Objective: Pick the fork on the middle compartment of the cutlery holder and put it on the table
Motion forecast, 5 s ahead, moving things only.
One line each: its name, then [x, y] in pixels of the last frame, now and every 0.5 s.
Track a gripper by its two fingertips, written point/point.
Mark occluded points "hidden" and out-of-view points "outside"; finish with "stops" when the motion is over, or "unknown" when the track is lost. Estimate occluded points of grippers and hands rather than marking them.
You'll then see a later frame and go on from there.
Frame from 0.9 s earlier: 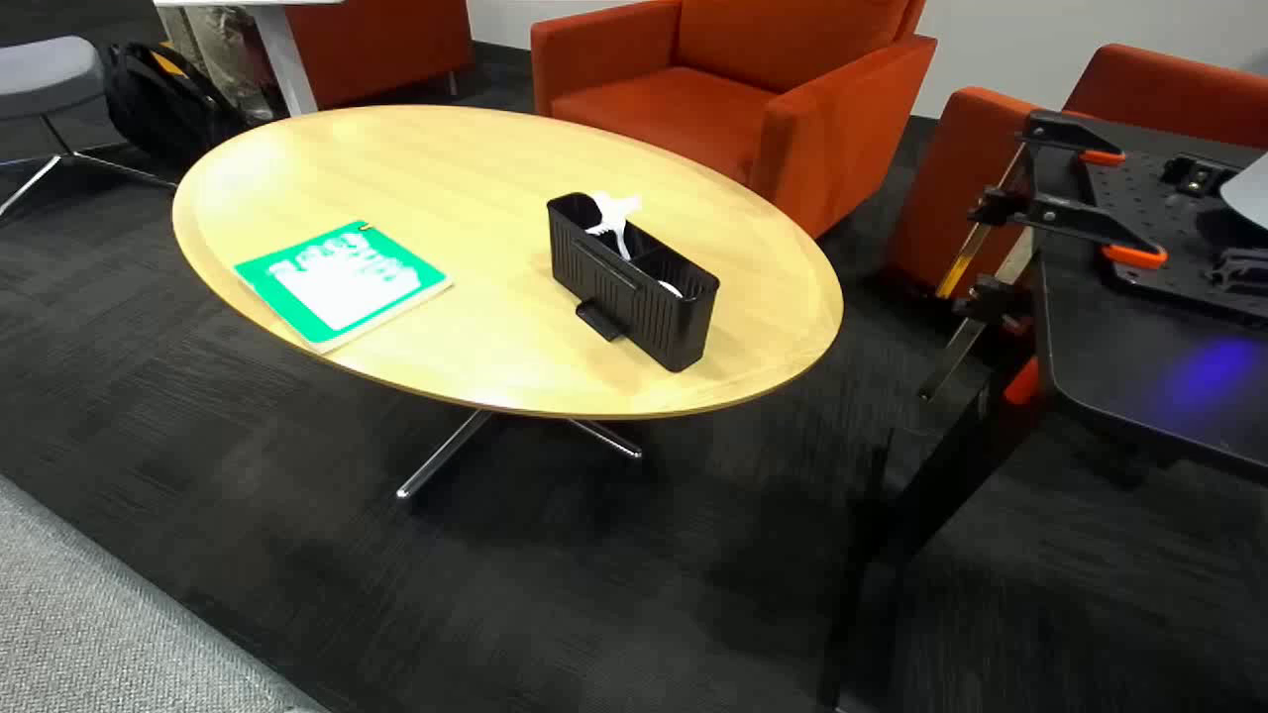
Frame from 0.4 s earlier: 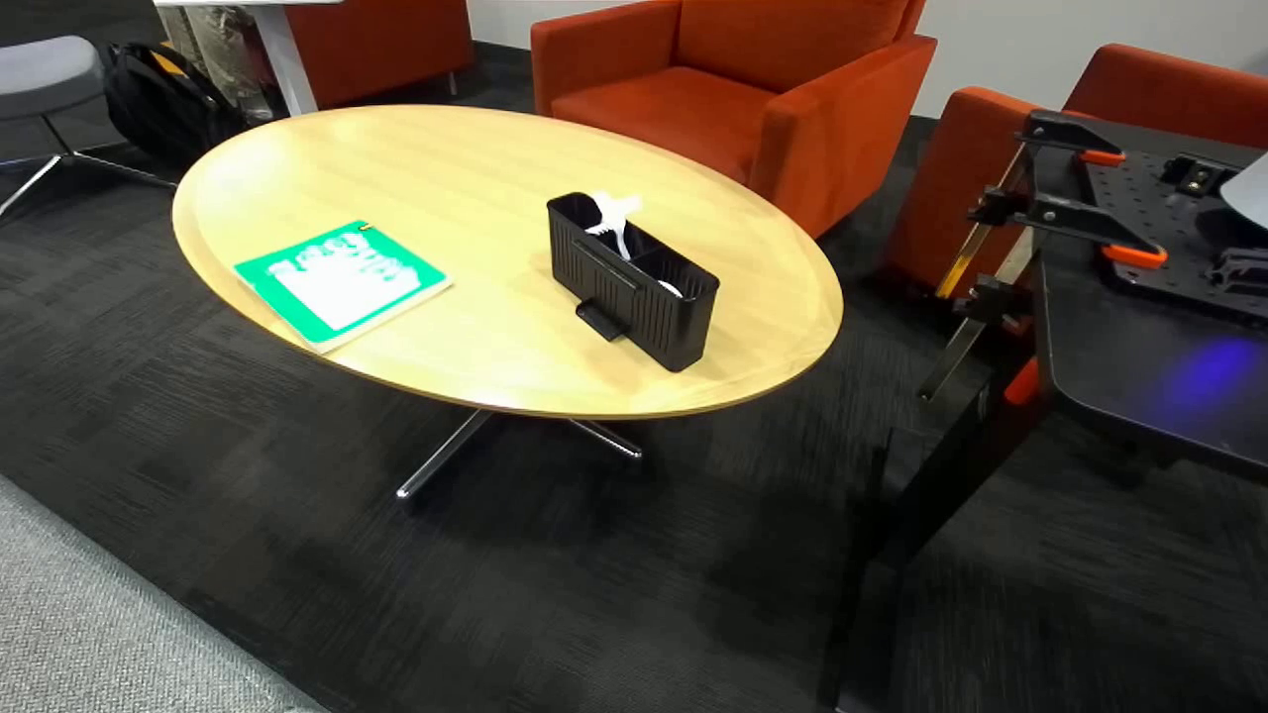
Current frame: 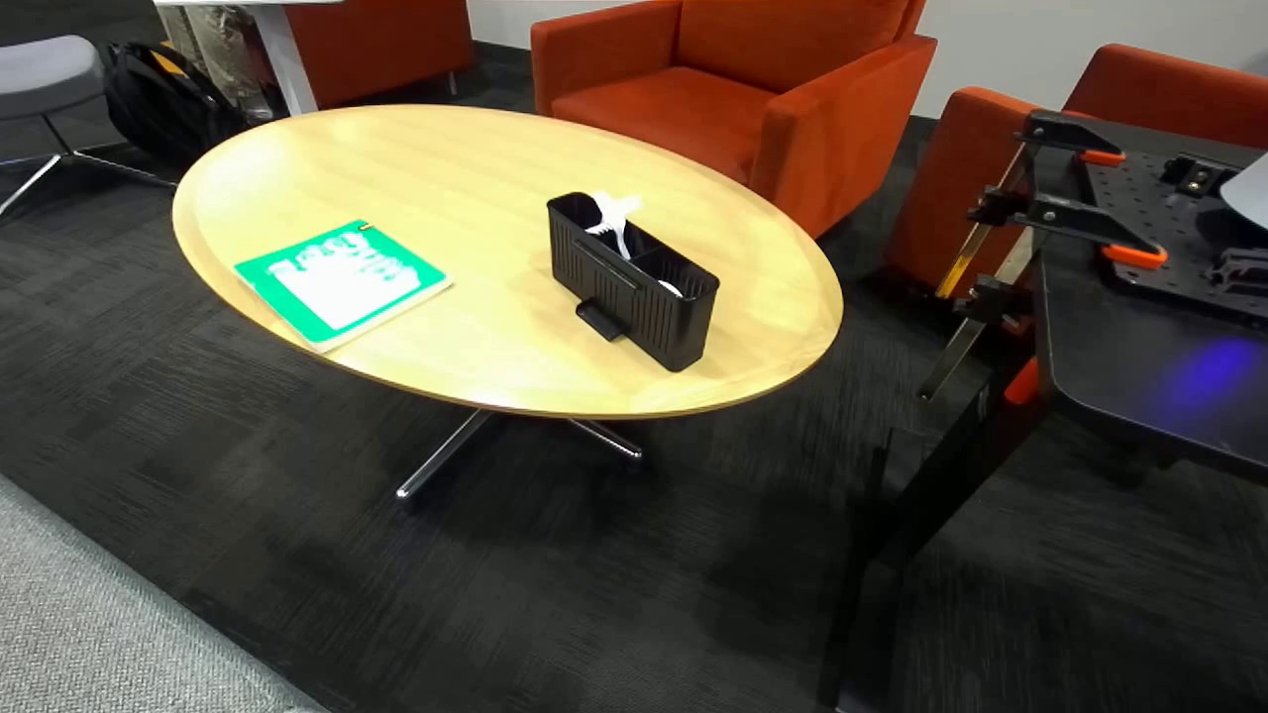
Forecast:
black cutlery holder: [632, 281] [632, 281] [632, 281] [632, 281] [632, 281] [632, 281] [632, 281] [632, 281] [632, 281] [628, 280] [605, 272]
gripper: outside outside outside [754, 6]/outside [709, 57]/[615, 51] [646, 138]/[573, 130] [650, 180]/[583, 179] [638, 203]/[576, 199] [631, 206]/[573, 200] [622, 211]/[588, 207] [615, 202]/[608, 202]

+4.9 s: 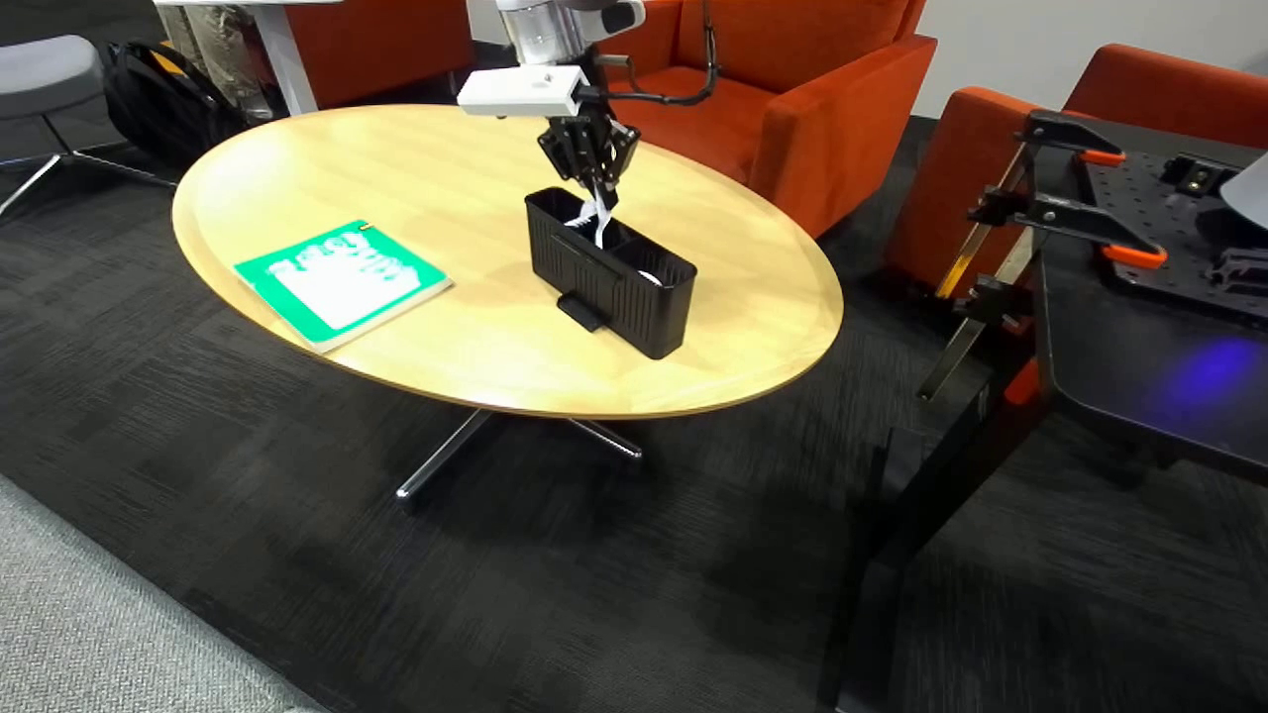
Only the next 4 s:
white plastic fork: [600, 234] [615, 202] [634, 117] [664, 37] [665, 64] [704, 143] [721, 204] stops
gripper: [611, 205]/[604, 204] [633, 160]/[630, 161] [652, 62]/[649, 62] outside [691, 43]/[690, 42] [728, 127]/[728, 125] [757, 197]/[754, 188] [753, 172]/[741, 135] [762, 114]/[746, 62]

